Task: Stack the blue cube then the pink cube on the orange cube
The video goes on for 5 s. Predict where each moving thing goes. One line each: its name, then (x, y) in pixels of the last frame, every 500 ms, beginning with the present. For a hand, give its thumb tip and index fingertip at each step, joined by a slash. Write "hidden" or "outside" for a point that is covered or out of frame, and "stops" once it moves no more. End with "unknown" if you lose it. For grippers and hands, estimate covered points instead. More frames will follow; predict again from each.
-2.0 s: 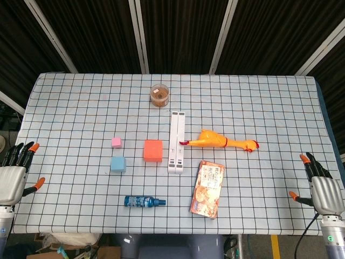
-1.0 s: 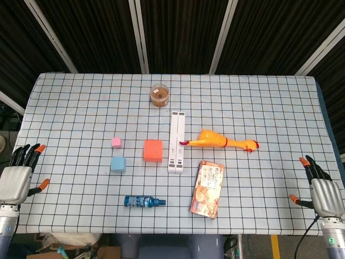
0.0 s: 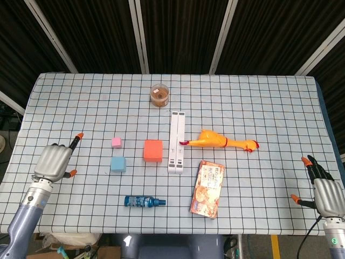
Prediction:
left robot hand: (75, 172)/(82, 134) (95, 178)/(103, 143) (105, 178)/(112, 149) (110, 175)/(116, 152) (111, 173)/(115, 151) (111, 173)/(115, 151) (111, 174)/(115, 152) (114, 174)/(117, 155) (113, 172)/(114, 153) stops

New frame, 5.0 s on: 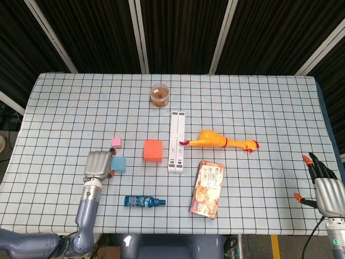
blue cube: (119, 165) (119, 165) (118, 162) (116, 151) (130, 145) (136, 144) (143, 144) (147, 145) (148, 145) (151, 147) (150, 147)
left robot hand: (114, 172)/(115, 154) (114, 172)/(115, 156) (114, 169)/(115, 154) (111, 159)/(112, 142) (125, 153)/(126, 135) (132, 152)/(133, 135) (137, 152)/(140, 134) (142, 153)/(145, 135) (143, 153)/(147, 135) (146, 154)/(149, 138) (146, 155)/(149, 138)

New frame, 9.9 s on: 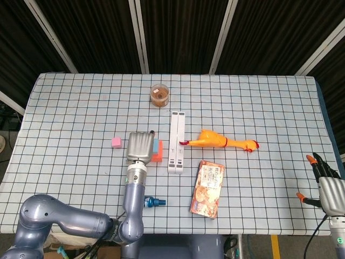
left robot hand: (149, 155)/(154, 137) (149, 156)/(154, 132) (132, 149)/(135, 123) (104, 152)/(108, 127) (98, 153)/(99, 131) (104, 151)/(103, 131) (110, 151)/(110, 132) (112, 150)/(112, 133) (114, 150)/(115, 134) stops

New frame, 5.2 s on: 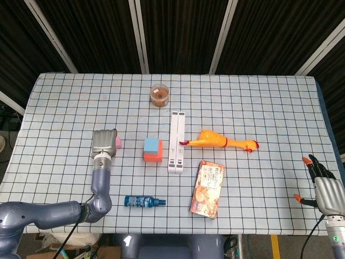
pink cube: (116, 142) (116, 142) (116, 142) (116, 142) (116, 142) (117, 142) (124, 139) (134, 137) (142, 139) (145, 140) (145, 140)
left robot hand: (115, 149)/(116, 135) (116, 149)/(117, 133) (117, 148)/(117, 134) (118, 148)/(118, 136) (117, 148)/(117, 136) (118, 147)/(118, 135) (124, 145)/(125, 132) (133, 144)/(135, 129) (141, 145)/(143, 131) (144, 146)/(145, 132) (145, 146)/(147, 133)

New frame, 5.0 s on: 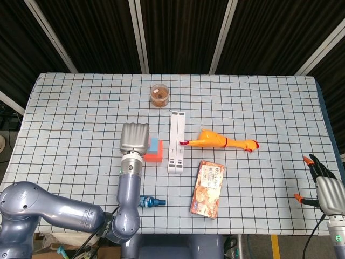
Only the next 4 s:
left robot hand: (145, 146)/(147, 133) (146, 147)/(148, 133) (149, 147)/(150, 134) (150, 147)/(151, 134) (151, 148)/(153, 133) (151, 150)/(154, 131) (147, 150)/(151, 127) (119, 147)/(122, 118) (84, 155)/(81, 113)

